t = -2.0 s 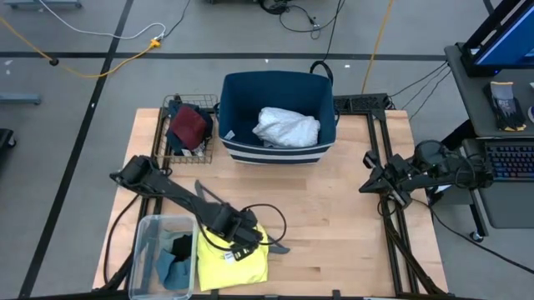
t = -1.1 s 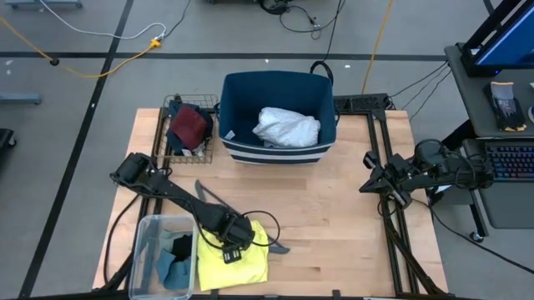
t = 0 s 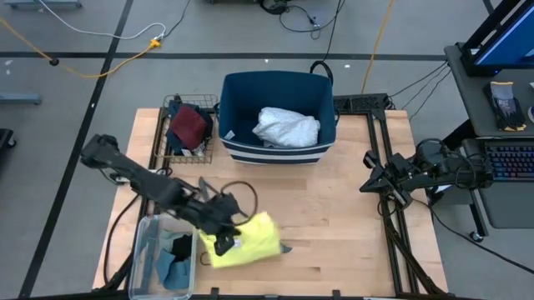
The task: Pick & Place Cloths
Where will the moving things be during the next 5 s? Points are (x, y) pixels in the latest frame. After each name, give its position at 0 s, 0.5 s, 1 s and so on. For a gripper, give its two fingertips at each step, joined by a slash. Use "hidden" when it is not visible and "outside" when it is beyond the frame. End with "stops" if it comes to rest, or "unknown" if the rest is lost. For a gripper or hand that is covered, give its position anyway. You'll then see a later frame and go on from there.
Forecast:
yellow shirt: (241, 241) (262, 210) (270, 160) (260, 131) (236, 170) (212, 209) (232, 208) (283, 148) (289, 92) (280, 94) (278, 119)
robot's left gripper: (240, 234)/(240, 234) (253, 210)/(253, 211) (256, 155)/(256, 155) (247, 102)/(248, 103) (249, 112)/(249, 113) (206, 186)/(206, 186) (189, 207)/(190, 208) (277, 104)/(277, 104) (279, 69)/(279, 69) (275, 71)/(275, 72) (279, 100)/(279, 100)
robot's right gripper: (360, 190)/(360, 190) (361, 190)/(361, 190) (361, 190)/(361, 190) (361, 190)/(361, 190) (359, 186)/(359, 186) (358, 185)/(358, 185) (358, 185)/(358, 185) (356, 185)/(356, 185) (359, 158)/(359, 158) stops

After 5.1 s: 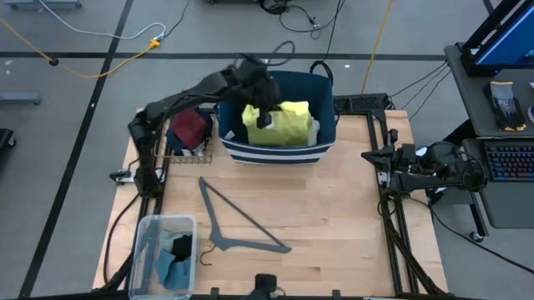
robot's left gripper: (281, 105)/(281, 106) (281, 97)/(282, 102) (283, 75)/(287, 87) (261, 82)/(265, 96) (229, 113)/(232, 125) (227, 130)/(227, 143) (225, 152)/(223, 165) (207, 156)/(206, 168) (197, 161)/(195, 173) (201, 165)/(199, 176) (201, 159)/(201, 169)
robot's right gripper: (362, 155)/(362, 155) (362, 155)/(362, 155) (362, 154)/(362, 154) (361, 154)/(361, 154) (361, 154)/(361, 154) (361, 154)/(361, 154) (361, 154)/(361, 154) (361, 154)/(361, 154) (361, 155)/(361, 155) (345, 168)/(345, 168) (336, 175)/(336, 175)

